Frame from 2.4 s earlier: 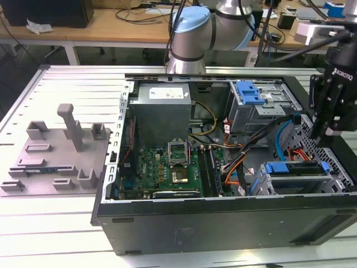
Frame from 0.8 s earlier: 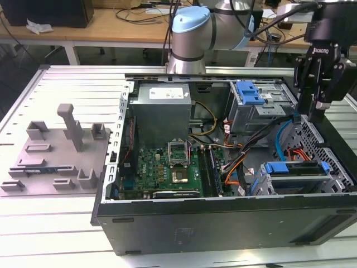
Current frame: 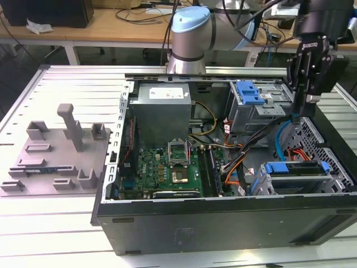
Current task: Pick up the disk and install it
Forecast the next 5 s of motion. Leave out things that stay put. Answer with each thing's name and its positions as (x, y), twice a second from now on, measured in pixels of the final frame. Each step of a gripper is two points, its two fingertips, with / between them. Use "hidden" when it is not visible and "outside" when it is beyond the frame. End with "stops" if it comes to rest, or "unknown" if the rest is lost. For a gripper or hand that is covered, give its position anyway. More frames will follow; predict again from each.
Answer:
gripper: (298, 113)/(306, 116) (295, 112)/(302, 115) (294, 113)/(302, 115) (293, 113)/(301, 115) (294, 113)/(302, 115) (291, 114)/(298, 116) (291, 114)/(299, 116) (292, 115)/(300, 117) (293, 116)/(301, 118) stops

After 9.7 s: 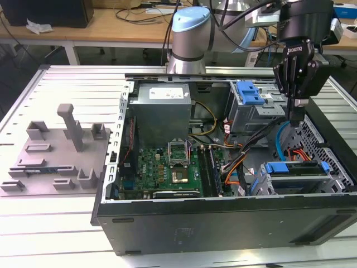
blue SATA cable: (284, 138) (282, 140) (282, 142) (282, 143) (282, 143) (282, 142) (283, 142) (283, 142) (284, 144) (286, 146) (287, 150)
gripper: (294, 120)/(296, 120) (291, 121)/(293, 122) (293, 128)/(295, 129) (293, 130)/(295, 131) (293, 130)/(294, 132) (292, 129)/(294, 131) (291, 127)/(293, 129) (292, 129)/(293, 131) (294, 133)/(296, 135) (300, 144)/(302, 146) (302, 151)/(303, 154)

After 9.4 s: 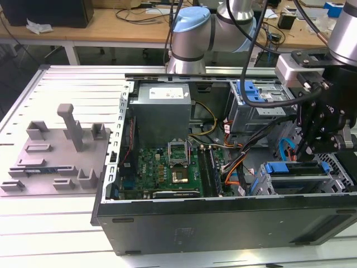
gripper: (303, 155)/(304, 157) (303, 155)/(304, 158) (303, 156)/(304, 158) (302, 156)/(304, 159) (302, 157)/(304, 160) (302, 157)/(303, 160) (302, 158)/(303, 161) (301, 159)/(303, 162) (301, 160)/(302, 162) (300, 162)/(301, 164) (299, 160)/(302, 166)

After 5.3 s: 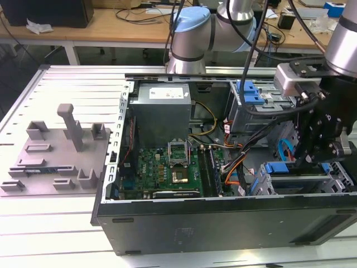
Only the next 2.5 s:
gripper: (300, 156)/(305, 165) (305, 149)/(311, 159) (310, 144)/(316, 153) (312, 147)/(314, 149) stops

